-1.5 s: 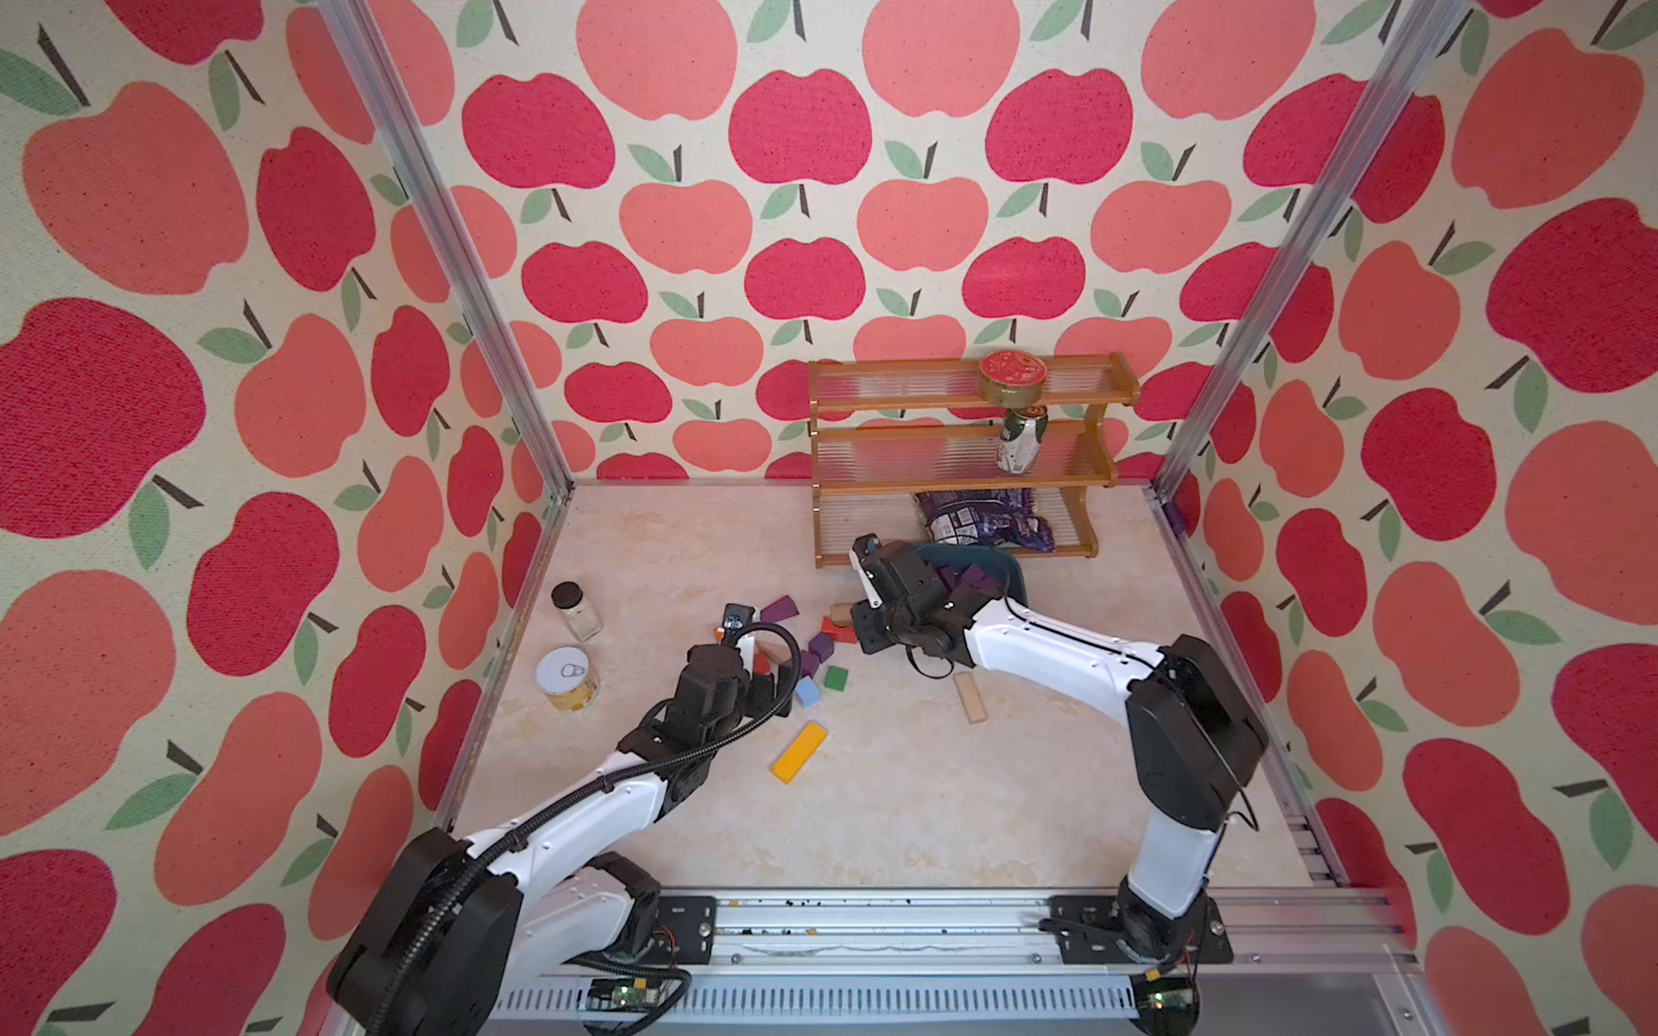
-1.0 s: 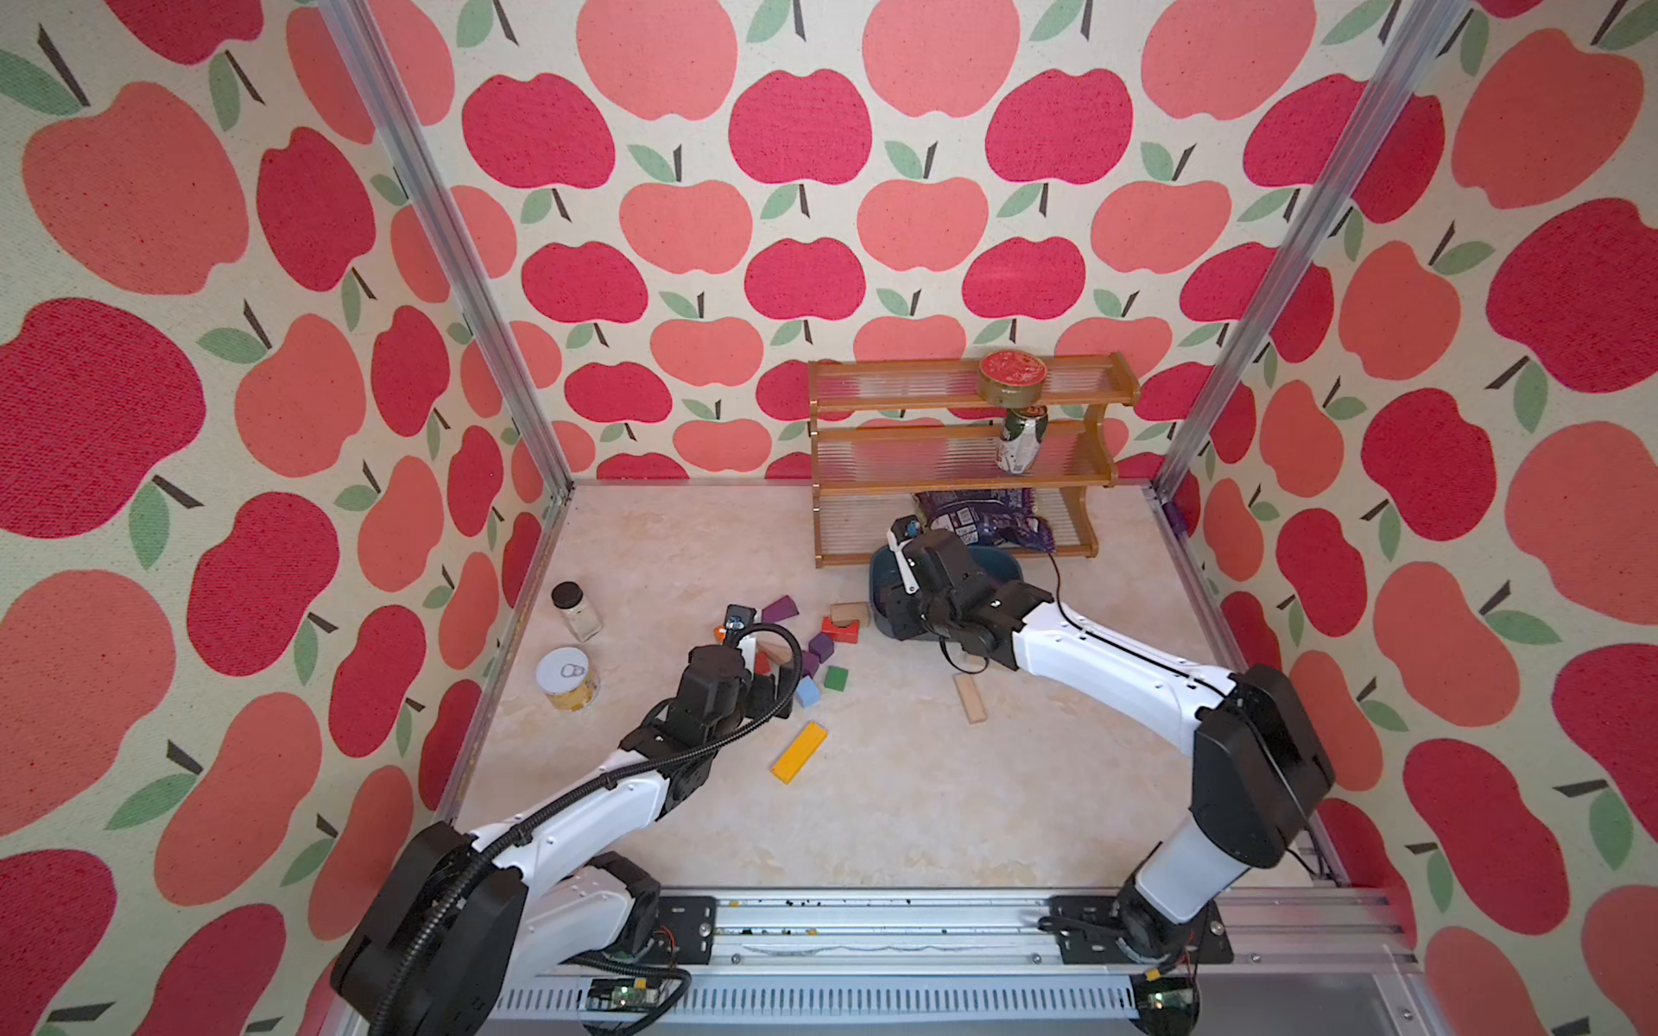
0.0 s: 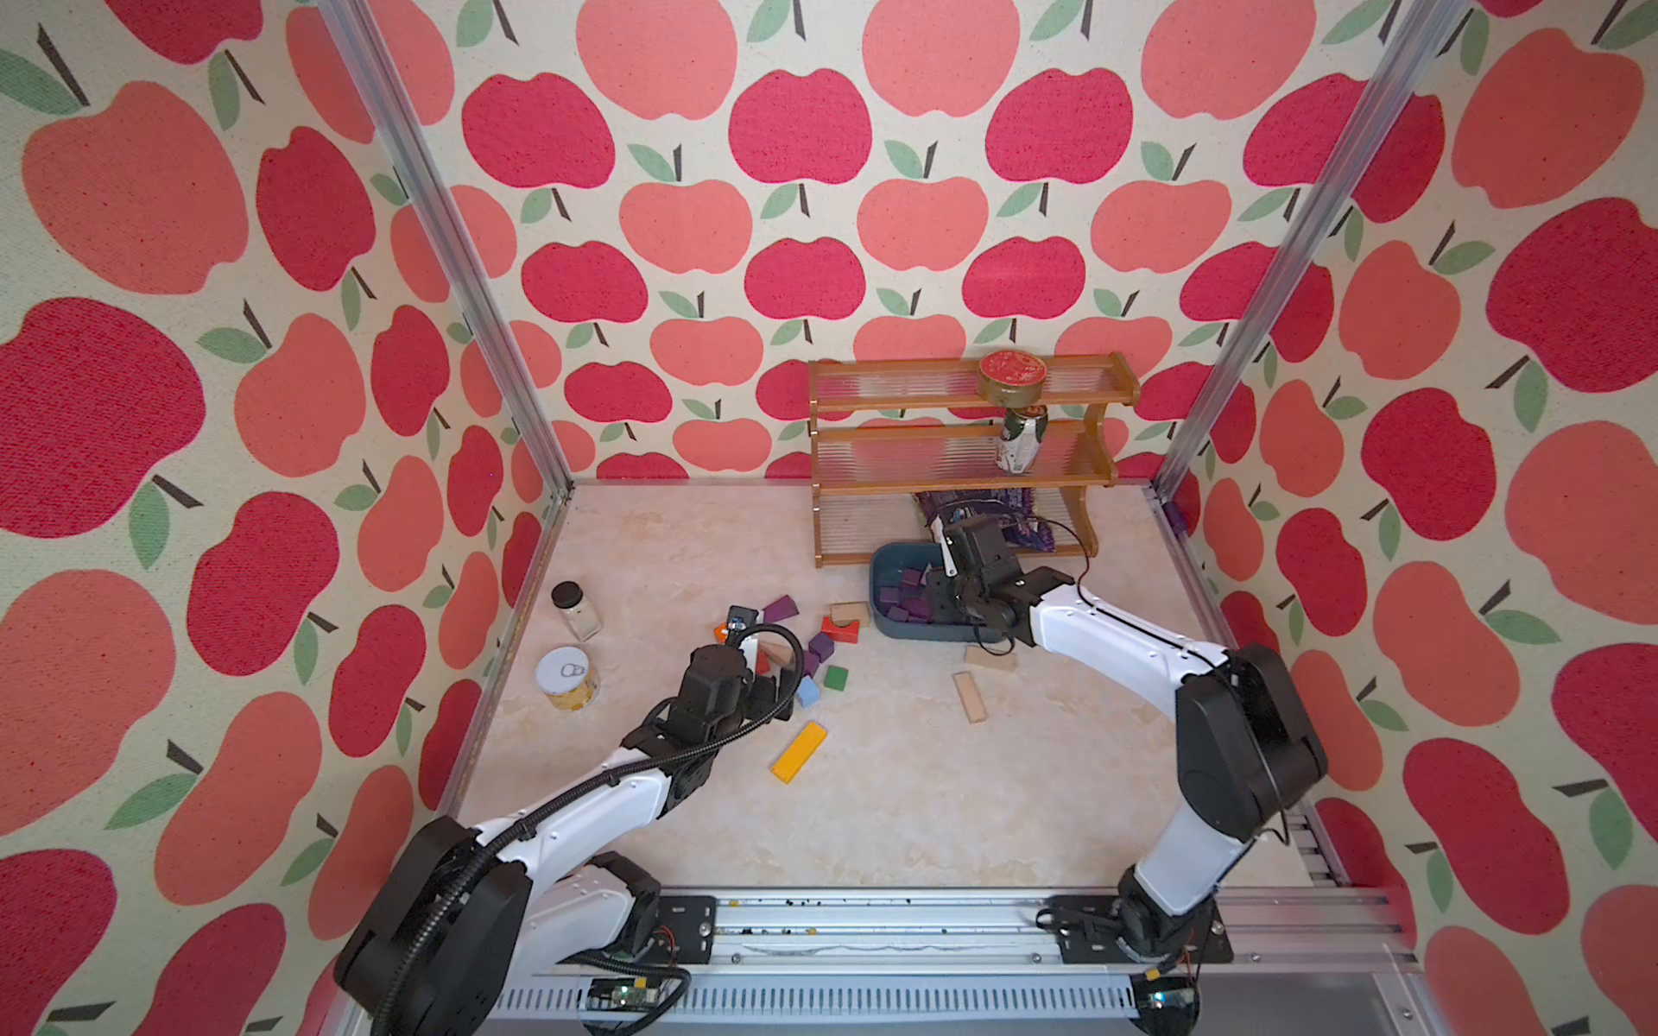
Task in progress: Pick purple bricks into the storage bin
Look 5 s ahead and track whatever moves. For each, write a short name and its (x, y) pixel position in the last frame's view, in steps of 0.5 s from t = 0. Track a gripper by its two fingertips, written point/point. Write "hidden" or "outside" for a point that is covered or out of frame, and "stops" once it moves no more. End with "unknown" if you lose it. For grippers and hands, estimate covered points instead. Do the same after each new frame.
left gripper: (790, 699)/(780, 668) (792, 700)/(783, 669) (794, 701)/(786, 670) (791, 685)/(785, 654) (792, 655)/(798, 622) (777, 642)/(792, 613) (765, 633)/(785, 607) (767, 625)/(788, 600) stops
right gripper: (935, 606)/(930, 585) (929, 604)/(924, 581) (922, 602)/(917, 577) (931, 619)/(923, 590) (934, 660)/(915, 627) (948, 684)/(923, 645) (962, 698)/(935, 655) (968, 707)/(939, 662) stops

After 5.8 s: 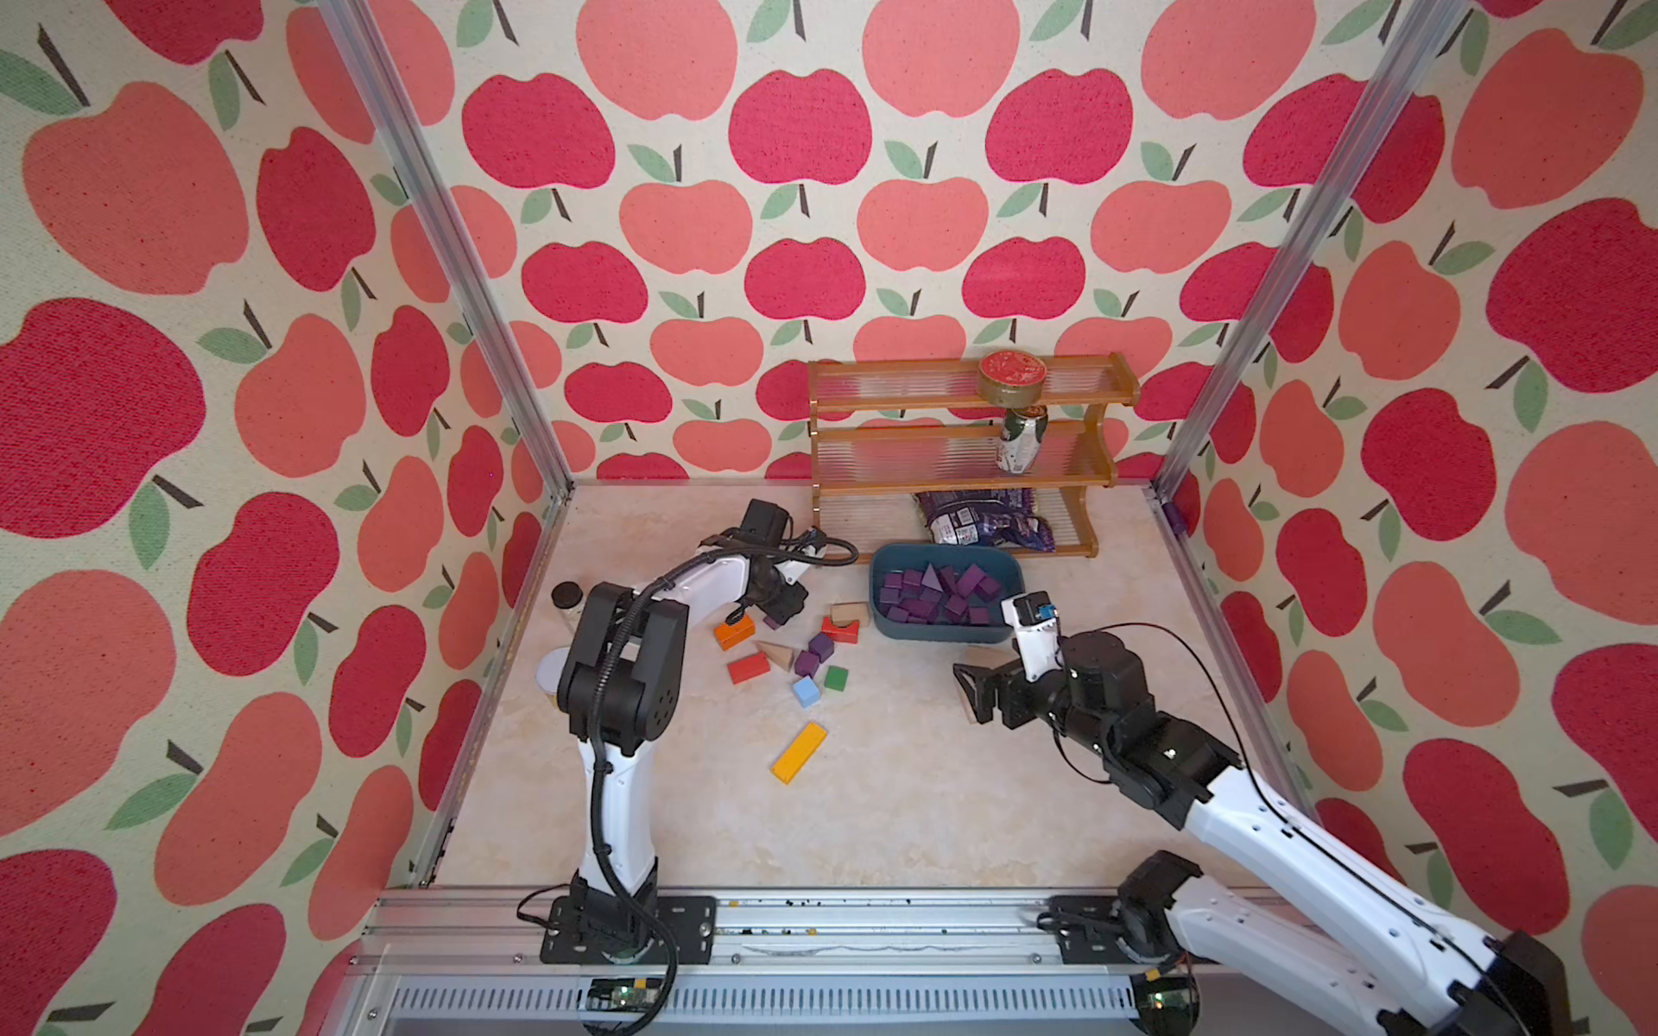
purple wedge brick: (782, 606) hidden hidden hidden hidden (907, 591) hidden hidden hidden (907, 591) (907, 591)
left gripper: (780, 619)/(798, 598) (849, 589)/(867, 568) (879, 583)/(897, 564) (889, 588)/(909, 566) (897, 594)/(919, 569) (879, 614)/(897, 585) (823, 654)/(828, 623) (767, 694)/(759, 660) stops
right gripper: (982, 717)/(953, 668) (988, 724)/(962, 670) (996, 729)/(970, 673) (999, 733)/(974, 676) (1001, 736)/(977, 679) (981, 730)/(958, 676) (929, 708)/(904, 665) (876, 686)/(850, 653) (854, 677)/(832, 647) (832, 668)/(813, 642) (829, 666)/(812, 640)

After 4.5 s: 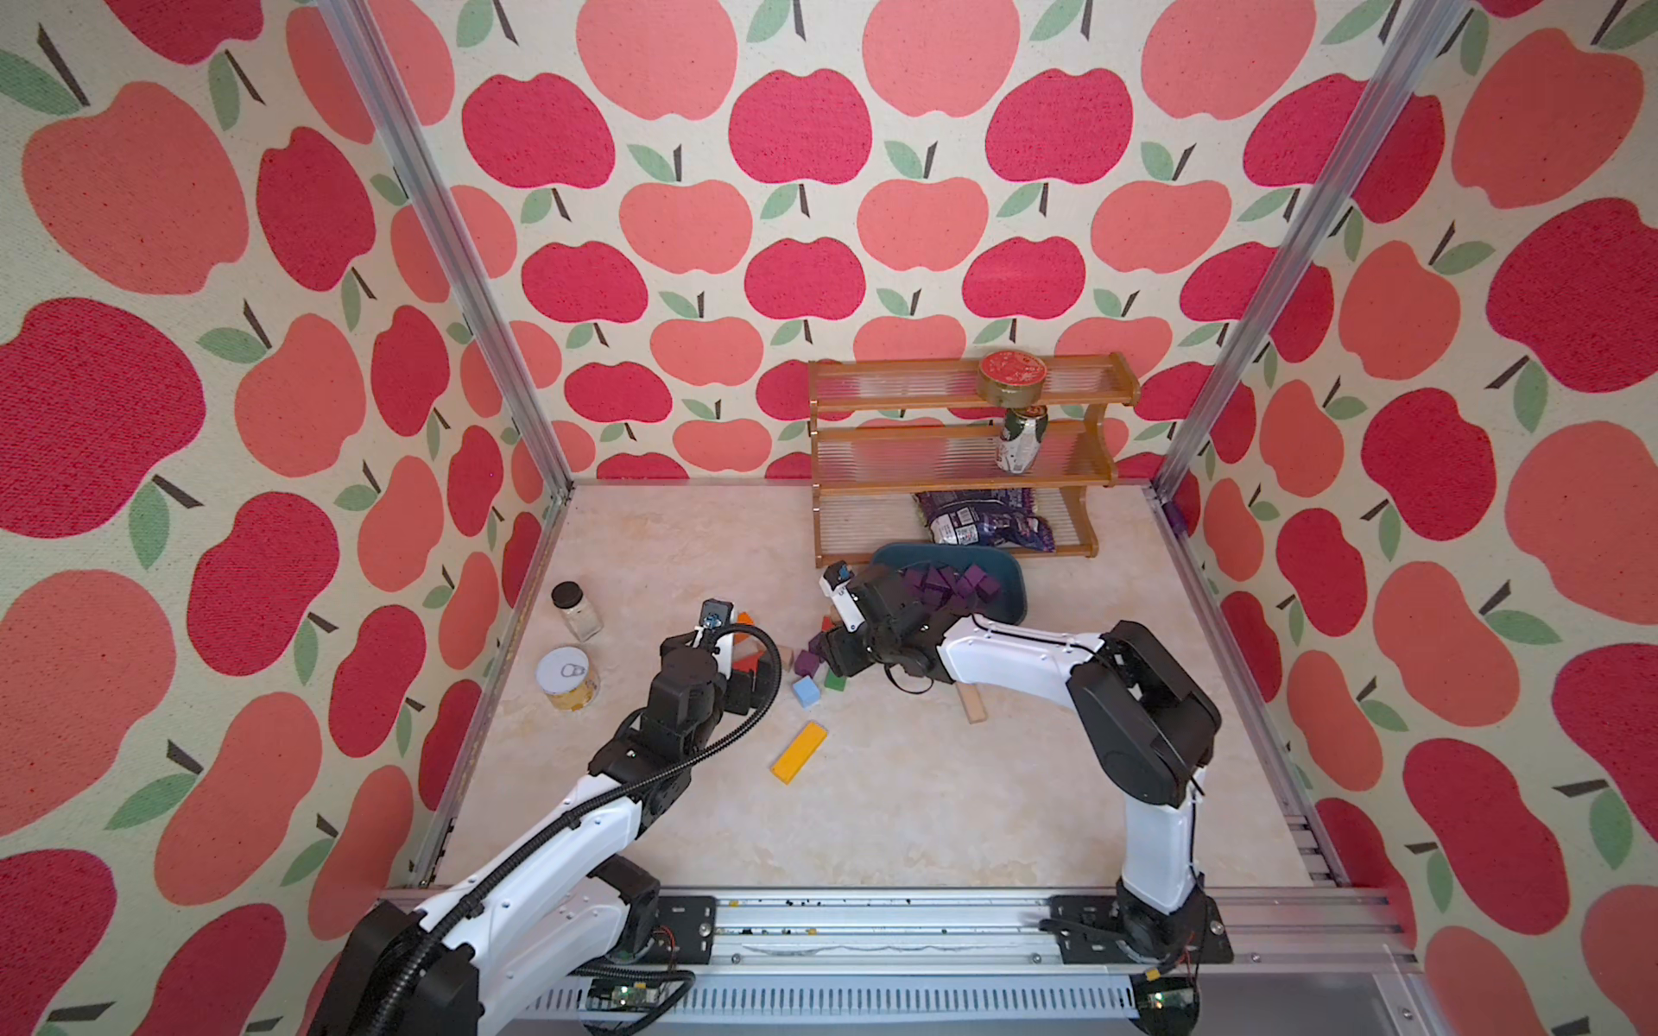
small purple brick: (821, 645) (821, 645) (821, 645) hidden hidden hidden hidden hidden hidden hidden (930, 583)
right gripper: (832, 668)/(813, 642) (829, 666)/(812, 640) (827, 664)/(811, 638) (826, 662)/(812, 637) (826, 660)/(813, 637) (824, 660)/(811, 637) (824, 658)/(814, 637) (828, 657)/(818, 636) (843, 635)/(833, 614) (883, 599)/(873, 577) (923, 595)/(912, 568)

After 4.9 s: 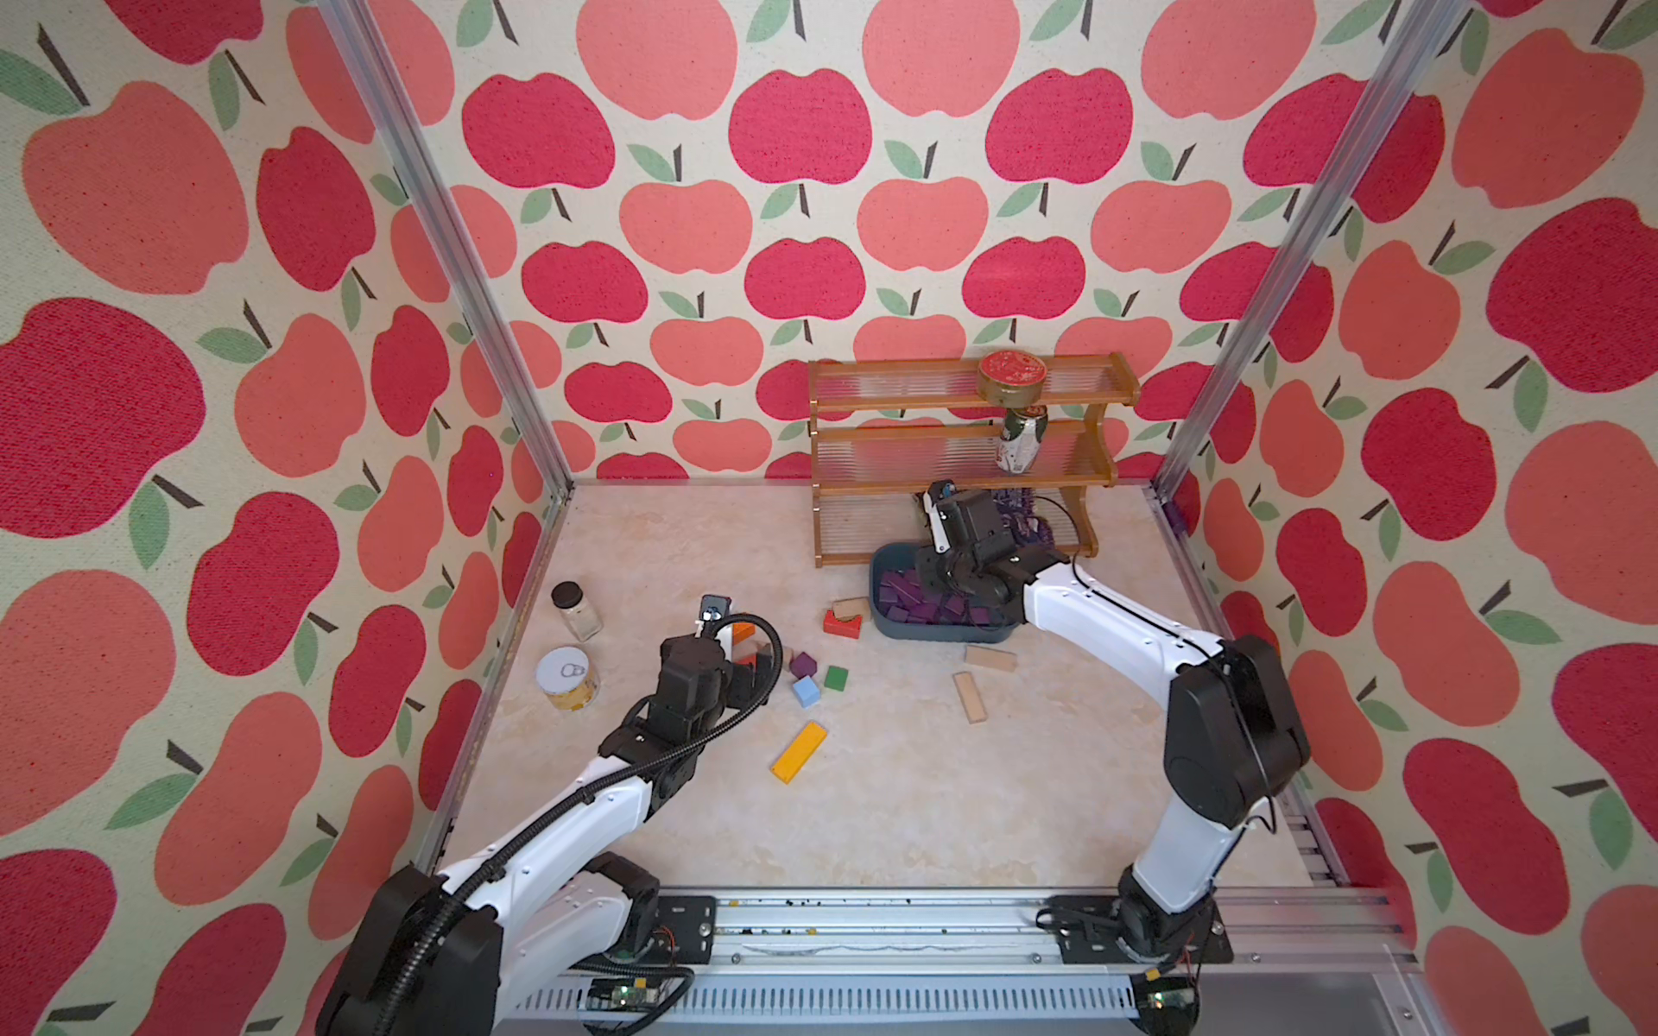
right gripper: (930, 591)/(920, 565) (893, 611)/(883, 583) (853, 652)/(835, 623) (834, 669)/(816, 642) (816, 681)/(798, 655) (812, 679)/(795, 655) (812, 677)/(798, 655) (814, 675)/(802, 655) (818, 671)/(807, 650) (836, 654)/(823, 634) (883, 624)/(873, 603)

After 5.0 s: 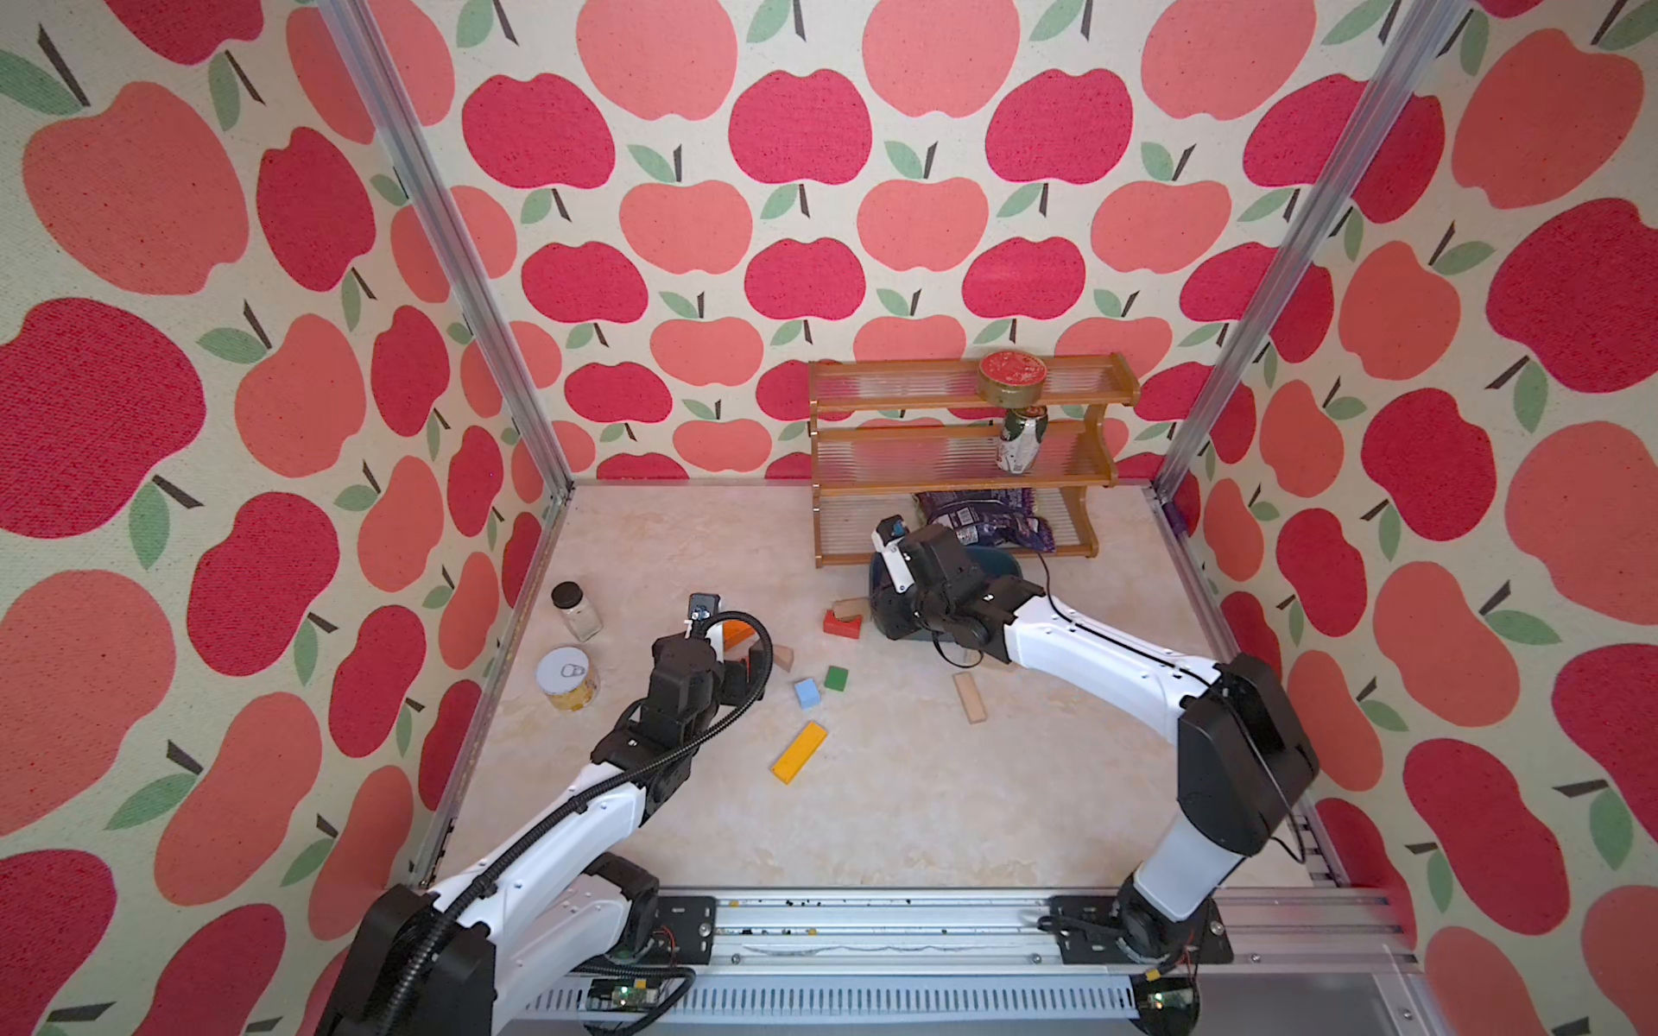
right gripper: (883, 624)/(873, 603) (917, 617)/(909, 596) (950, 609)/(944, 588) (967, 599)/(962, 578) (961, 592)/(955, 567) (978, 600)/(971, 568) (1011, 620)/(1005, 587) (1037, 638)/(1032, 604) (1050, 651)/(1047, 615) stops

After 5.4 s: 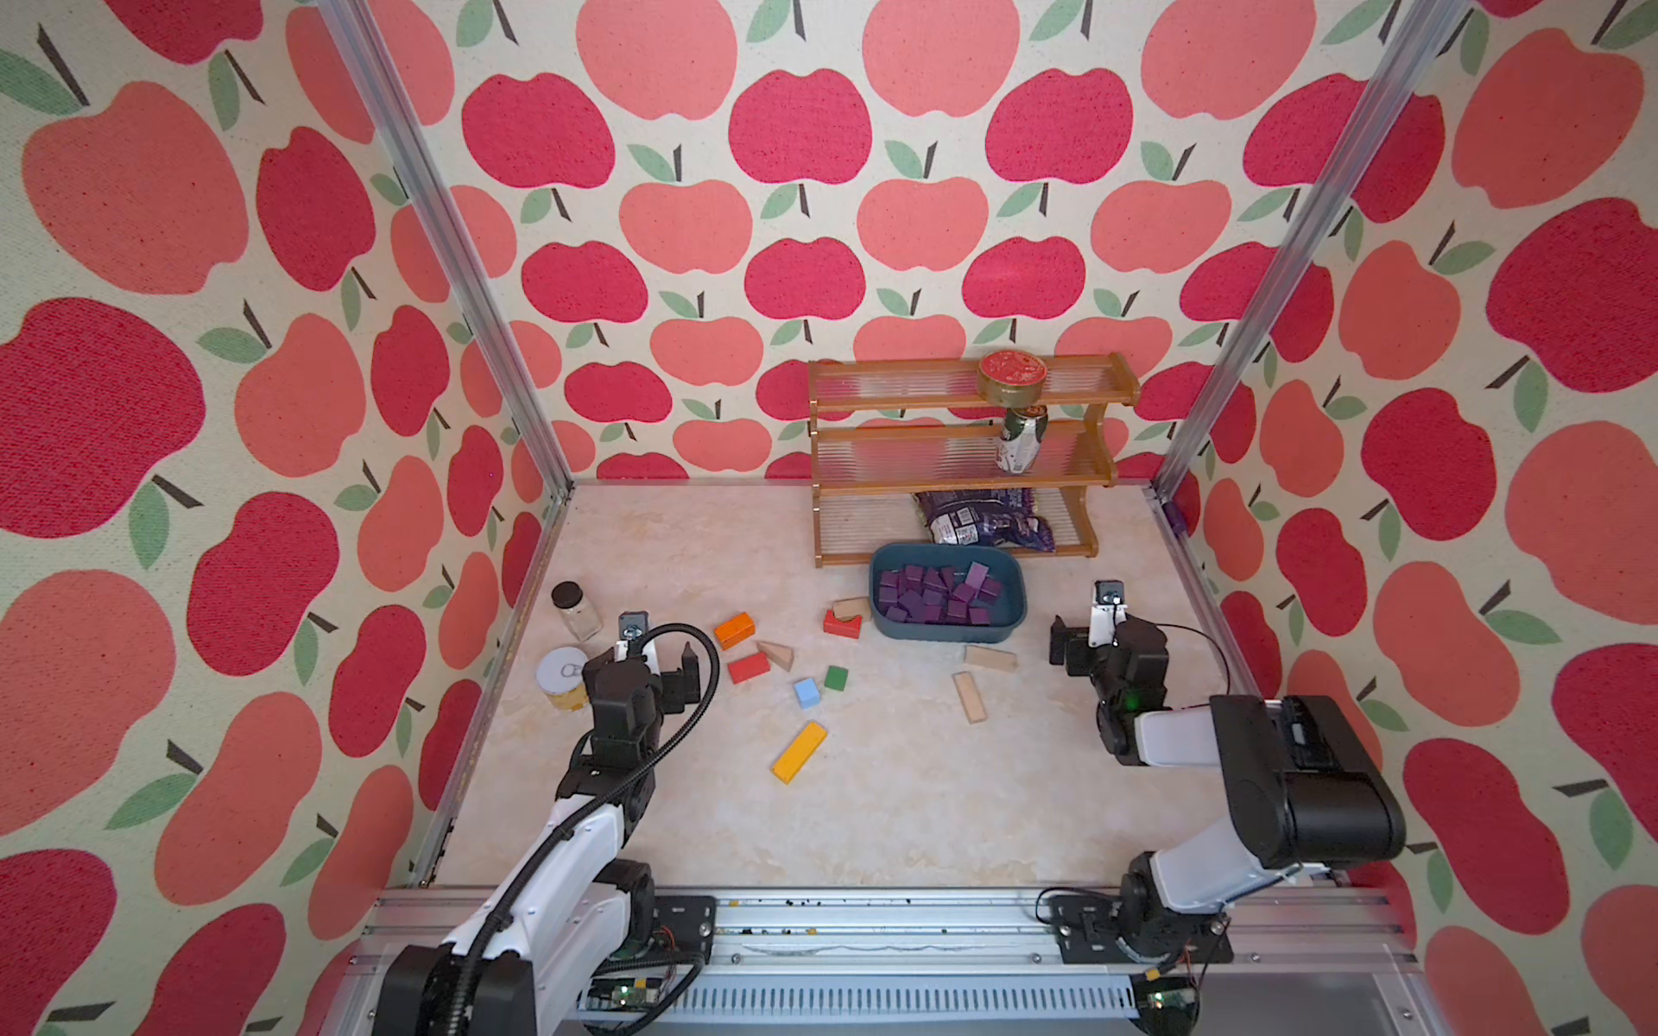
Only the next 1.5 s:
left gripper: (697, 689)/(692, 653) (692, 655)/(687, 622) stops

